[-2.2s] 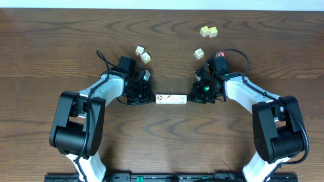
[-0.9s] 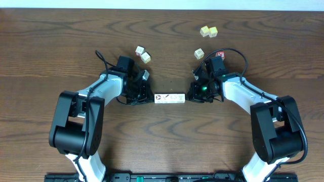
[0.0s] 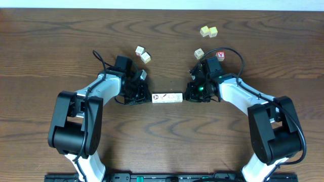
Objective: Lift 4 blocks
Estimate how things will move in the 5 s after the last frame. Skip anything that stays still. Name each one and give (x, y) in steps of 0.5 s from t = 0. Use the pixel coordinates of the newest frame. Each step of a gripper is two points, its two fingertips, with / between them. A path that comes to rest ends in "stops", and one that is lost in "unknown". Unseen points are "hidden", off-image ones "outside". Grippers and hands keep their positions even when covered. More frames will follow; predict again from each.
white wooden letter block: (156, 98) (155, 98) (154, 99) (154, 98) (154, 96) (154, 94) (154, 93) (156, 93) (158, 93) (159, 93) (161, 91)
white wooden letter block: (164, 98) (163, 98) (162, 98) (161, 98) (162, 96) (162, 94) (162, 93) (164, 93) (166, 93) (168, 93) (169, 92)
white wooden letter block: (171, 98) (171, 98) (169, 97) (169, 98) (170, 96) (170, 94) (170, 92) (172, 92) (175, 92) (177, 93) (178, 92)
white wooden letter block: (179, 98) (178, 98) (177, 96) (177, 97) (178, 96) (178, 94) (178, 92) (181, 92) (183, 92) (185, 92) (187, 93)
robot's left gripper: (152, 100)/(152, 100) (151, 100)/(152, 100) (150, 101)/(151, 101) (149, 100)/(150, 100) (149, 97)/(150, 97) (149, 96)/(150, 95) (149, 93)/(149, 92) (149, 91)/(150, 91) (154, 94)/(154, 94) (154, 91)/(155, 91) (156, 89)/(157, 89)
robot's right gripper: (182, 97)/(182, 97) (182, 97)/(182, 97) (181, 95)/(181, 95) (181, 94)/(181, 94) (181, 94)/(181, 94) (181, 91)/(181, 91) (182, 89)/(182, 89) (185, 90)/(185, 90) (188, 90)/(188, 90) (189, 89)/(189, 89) (192, 91)/(192, 91)

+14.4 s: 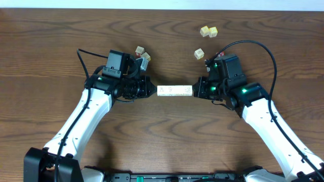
white wooden letter block: (161, 90) (161, 90) (161, 90) (161, 91) (161, 91) (161, 91) (160, 92) (160, 93) (160, 94) (160, 96) (161, 99)
white wooden letter block: (170, 91) (170, 91) (170, 90) (170, 90) (170, 90) (169, 90) (169, 92) (168, 93) (168, 93) (168, 95) (169, 98)
robot's left gripper: (156, 89)/(157, 89) (156, 89)/(157, 89) (156, 89)/(157, 89) (156, 90)/(157, 89) (156, 90)/(157, 90) (155, 89)/(156, 89) (155, 92)/(156, 92) (155, 92)/(156, 92) (155, 93)/(156, 93) (155, 94)/(156, 94) (157, 98)/(158, 97)

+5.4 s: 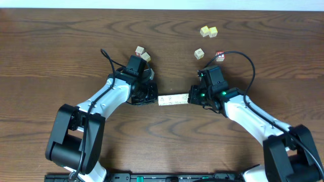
robot's left gripper: (158, 99)/(158, 99) (157, 99)/(158, 99) (155, 98)/(155, 98) (153, 98)/(154, 98) (153, 100)/(154, 100) (156, 102)/(156, 102) (141, 109)/(142, 109) (107, 97)/(122, 93) (90, 97)/(110, 90) stops
robot's right gripper: (189, 95)/(189, 95) (188, 100)/(188, 100) (187, 100)/(187, 100) (186, 104)/(186, 104) (186, 102)/(186, 102) (189, 103)/(189, 103) (202, 97)/(202, 97) (212, 96)/(232, 99) (215, 108)/(243, 113) (215, 108)/(243, 113) (211, 92)/(236, 95)

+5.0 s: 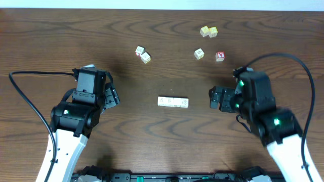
robot's left gripper: (89, 97)/(110, 90) (89, 97)/(110, 90) (89, 97)/(110, 90) (89, 97)/(110, 90) (89, 97)/(110, 90) (89, 97)/(110, 90) (89, 97)/(110, 90) (86, 97)/(108, 91) (95, 90)/(116, 93) (90, 96)/(112, 99) (92, 100)/(113, 102)
robot's right gripper: (211, 92)/(236, 95) (229, 98)/(252, 98) (230, 103)/(255, 100) (234, 102)/(259, 104) stops

